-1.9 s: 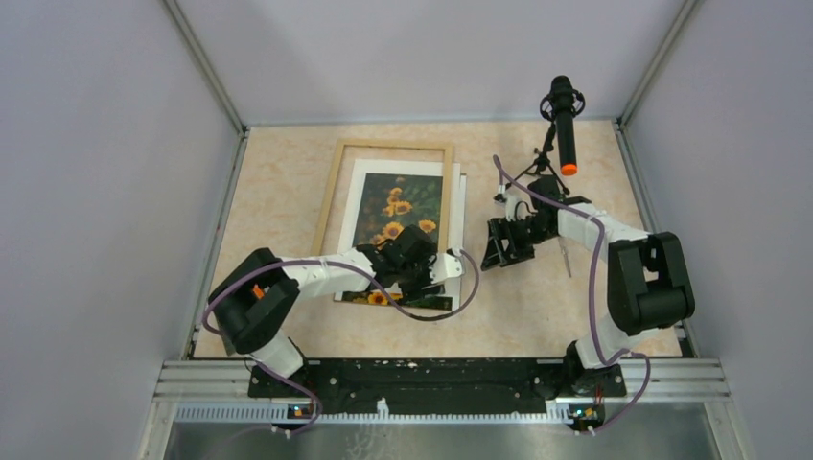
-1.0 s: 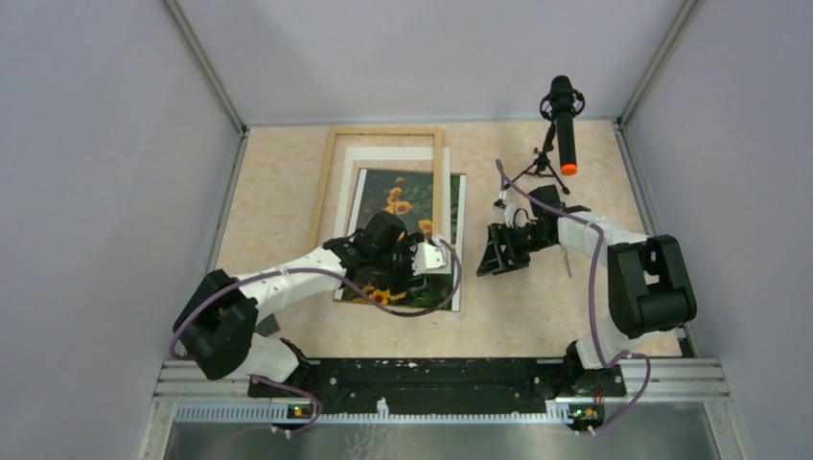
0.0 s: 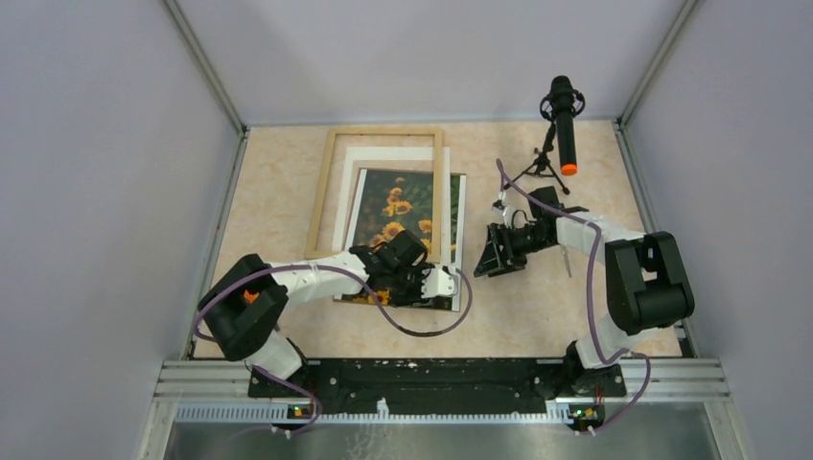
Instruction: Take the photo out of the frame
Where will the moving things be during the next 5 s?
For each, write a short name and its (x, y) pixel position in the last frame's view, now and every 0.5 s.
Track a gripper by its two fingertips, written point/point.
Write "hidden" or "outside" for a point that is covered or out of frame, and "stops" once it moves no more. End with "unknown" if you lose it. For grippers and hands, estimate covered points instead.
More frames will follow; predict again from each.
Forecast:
robot's left gripper: (415, 288)/(414, 304) (402, 275)/(400, 301) (350, 274)/(343, 304) (345, 277)/(335, 305) (348, 277)/(343, 293) (350, 281)/(346, 292) (348, 289)/(343, 300) (346, 292)/(346, 292) (354, 265)/(354, 265) stops
robot's right gripper: (475, 273)/(488, 274) (475, 274)/(488, 275) (475, 275)/(488, 275) (476, 274)/(489, 275) (475, 273)/(488, 274) (475, 272)/(488, 273) (474, 271)/(488, 272) (476, 261)/(489, 256) (456, 285)/(464, 262) (448, 297)/(449, 278) (451, 308)/(451, 285)

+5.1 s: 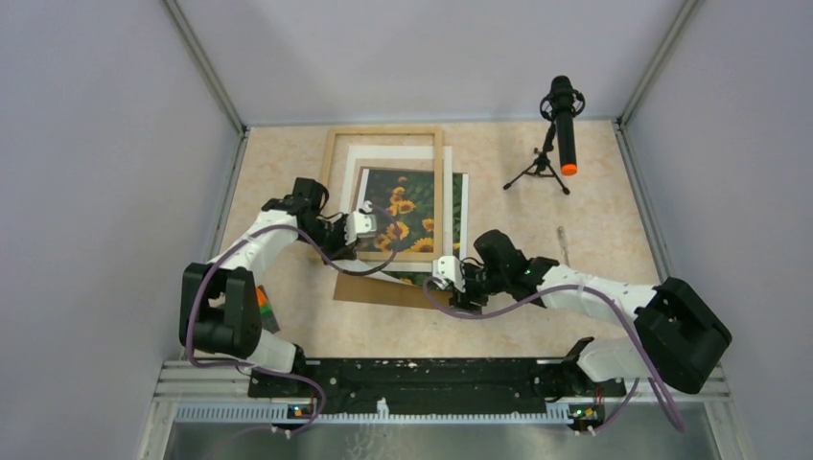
sunflower photo: (405, 230) (405, 230) (410, 229) (415, 232) (405, 233) (394, 230) (372, 137) (365, 123) (383, 197) (387, 203) (386, 196)
robot's left gripper: (356, 258)/(356, 258) (355, 257)/(355, 257) (377, 254)/(374, 287) (384, 283)/(383, 297) (385, 249)/(385, 249) (368, 194)/(368, 194) (330, 81)/(330, 81) (365, 163)/(365, 163) (389, 243)/(389, 243) (382, 258)/(382, 258) (377, 226)/(372, 249)
robot's right gripper: (451, 307)/(451, 285) (454, 285)/(454, 284) (448, 276)/(448, 276) (448, 269)/(448, 269) (446, 271)/(460, 232) (457, 226)/(485, 189) (462, 213)/(492, 176) (470, 205)/(503, 174) (459, 220)/(487, 197) (456, 224)/(483, 202) (454, 228)/(480, 206)

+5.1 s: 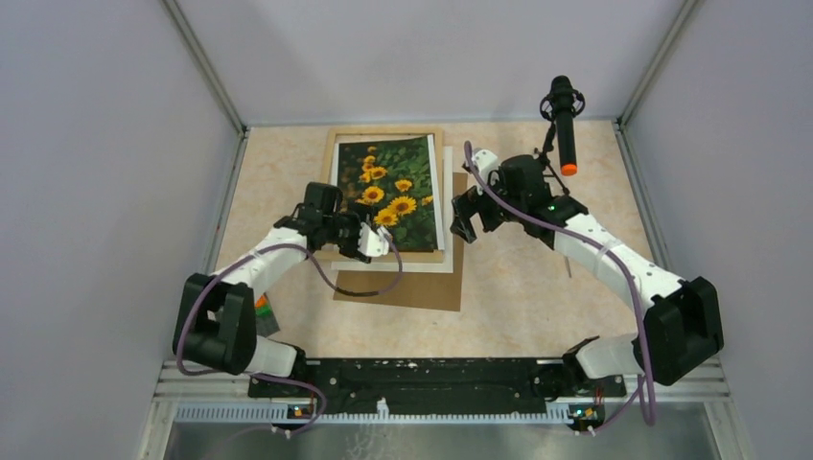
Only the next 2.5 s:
sunflower photo: (386, 194) (386, 196) (386, 197) (393, 217) (398, 228) (400, 234)
light wooden frame: (380, 193) (381, 194) (382, 194) (392, 217) (398, 229) (400, 235)
brown backing board: (404, 236) (404, 236) (404, 236) (407, 243) (409, 251) (412, 257)
robot's left gripper: (375, 214)/(371, 244) (324, 153)/(344, 166) (326, 180)/(336, 181) (337, 197)/(344, 199) (340, 217)/(347, 217) (323, 191)/(348, 190)
robot's right gripper: (453, 227)/(480, 206) (446, 209)/(473, 199) (459, 221)/(481, 217) (458, 221)/(478, 218) (459, 224)/(478, 221) (459, 205)/(483, 197)

